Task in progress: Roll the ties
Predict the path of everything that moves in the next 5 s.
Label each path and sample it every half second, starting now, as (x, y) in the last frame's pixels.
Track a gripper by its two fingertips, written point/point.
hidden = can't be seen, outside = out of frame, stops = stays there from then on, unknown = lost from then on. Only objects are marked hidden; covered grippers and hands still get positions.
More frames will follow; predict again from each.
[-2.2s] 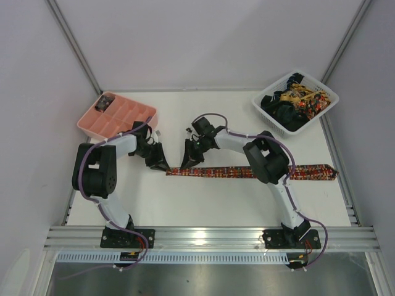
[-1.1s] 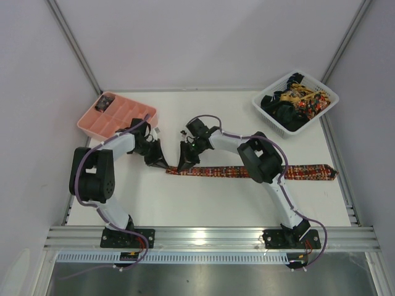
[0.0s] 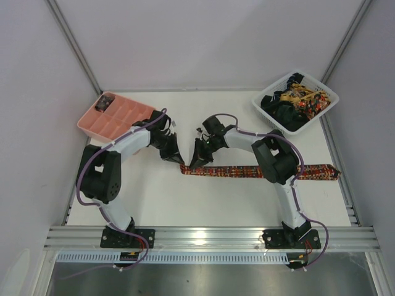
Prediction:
robot's left gripper: (183, 162)/(183, 162) (190, 166)/(190, 166) (193, 167)/(193, 167) (196, 170)/(199, 169) (197, 171)/(200, 170) (197, 172)/(200, 171) (194, 166)/(198, 165) (193, 175)/(194, 175) (195, 175)/(196, 174) (194, 175)/(196, 174) (184, 169)/(191, 166)
robot's right gripper: (190, 169)/(190, 169) (193, 170)/(193, 170) (203, 164)/(203, 164) (201, 160)/(201, 160) (199, 164)/(199, 164) (199, 170)/(199, 170) (200, 171)/(200, 171) (200, 170)/(200, 170) (198, 171)/(198, 171) (201, 174)/(201, 174) (201, 173)/(202, 173)

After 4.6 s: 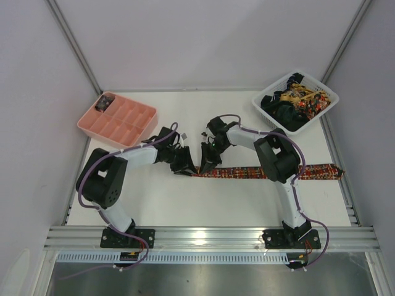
robot's left gripper: (191, 174)/(196, 172) (185, 171)/(192, 168) (193, 171)/(193, 171) (195, 165)/(195, 165) (201, 166)/(201, 166) (203, 168)/(204, 168) (204, 172)/(210, 171) (204, 172)/(212, 171) (204, 172)/(213, 170) (195, 168)/(203, 166) (200, 173)/(201, 172)
robot's right gripper: (201, 173)/(201, 173) (202, 173)/(202, 173) (202, 173)/(202, 173) (202, 172)/(202, 172) (201, 168)/(201, 168) (210, 168)/(210, 168) (211, 163)/(211, 163) (205, 164)/(205, 164) (210, 172)/(210, 172) stops

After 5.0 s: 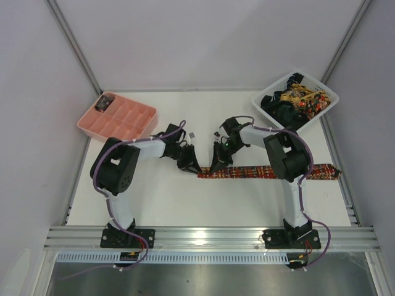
robot's left gripper: (200, 173)/(201, 172) (208, 170)/(208, 170) (216, 169)/(216, 169) (215, 172)/(215, 172) (218, 171)/(220, 171) (218, 173)/(223, 172) (218, 172)/(225, 172) (210, 173)/(217, 171) (214, 177)/(219, 175) (212, 175)/(213, 175) (209, 174)/(210, 174)
robot's right gripper: (211, 173)/(211, 173) (211, 172)/(211, 172) (213, 174)/(213, 174) (214, 173)/(214, 173) (223, 168)/(223, 168) (221, 166)/(221, 166) (222, 172)/(222, 172) (226, 173)/(226, 173) (226, 173)/(226, 173) (221, 174)/(221, 174) (212, 173)/(212, 173)

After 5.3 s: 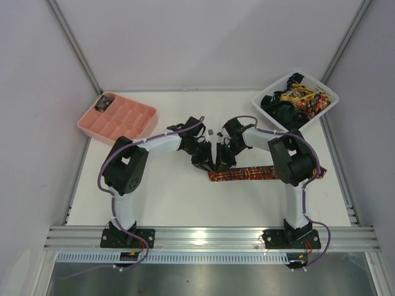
red multicolour patterned tie: (268, 173) (271, 173) (274, 174) (274, 174) (275, 175) (275, 175) (275, 175) (276, 175) (275, 175) (268, 176) (261, 174)
robot's left gripper: (214, 172)/(215, 172) (218, 174)/(219, 174) (222, 178)/(223, 178) (221, 179)/(227, 179) (222, 180)/(231, 179) (223, 180)/(232, 179) (215, 177)/(224, 177) (217, 180)/(226, 177) (223, 183)/(228, 181) (217, 179)/(217, 179) (210, 177)/(210, 177)
robot's right gripper: (214, 174)/(214, 174) (217, 175)/(217, 175) (224, 174)/(224, 174) (231, 173)/(231, 173) (225, 170)/(225, 170) (226, 176)/(226, 176) (230, 179)/(230, 179) (232, 180)/(232, 180) (232, 179)/(232, 179) (226, 177)/(226, 177) (220, 177)/(220, 177)

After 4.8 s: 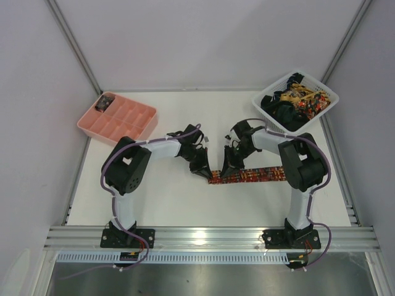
robot's left gripper: (212, 178)/(212, 178) (210, 177)/(211, 176) (214, 173)/(216, 172) (222, 172)/(226, 171) (226, 173)/(230, 172) (226, 174)/(233, 172) (227, 174)/(233, 172) (223, 170)/(231, 168) (210, 179)/(218, 176) (218, 175)/(225, 173) (223, 171)/(228, 170)
robot's right gripper: (221, 177)/(221, 177) (220, 176)/(220, 176) (220, 176)/(220, 176) (222, 177)/(222, 177) (230, 174)/(230, 174) (233, 171)/(233, 171) (230, 169)/(230, 169) (229, 173)/(229, 173) (229, 175)/(229, 175) stops

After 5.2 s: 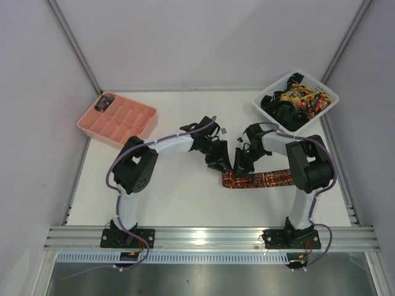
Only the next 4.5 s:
robot's left gripper: (226, 172)/(231, 170) (229, 174)/(235, 172) (231, 174)/(238, 173) (234, 176)/(241, 176) (236, 177)/(242, 177) (236, 177)/(243, 177) (236, 177)/(243, 177) (237, 174)/(240, 174) (224, 175)/(225, 175) (224, 175)/(226, 175)
robot's right gripper: (231, 178)/(231, 178) (235, 181)/(235, 181) (237, 184)/(237, 184) (245, 180)/(245, 180) (243, 180)/(244, 180) (241, 183)/(241, 183) (241, 186)/(241, 186) (240, 184)/(240, 184) (236, 175)/(237, 175) (231, 168)/(231, 168)

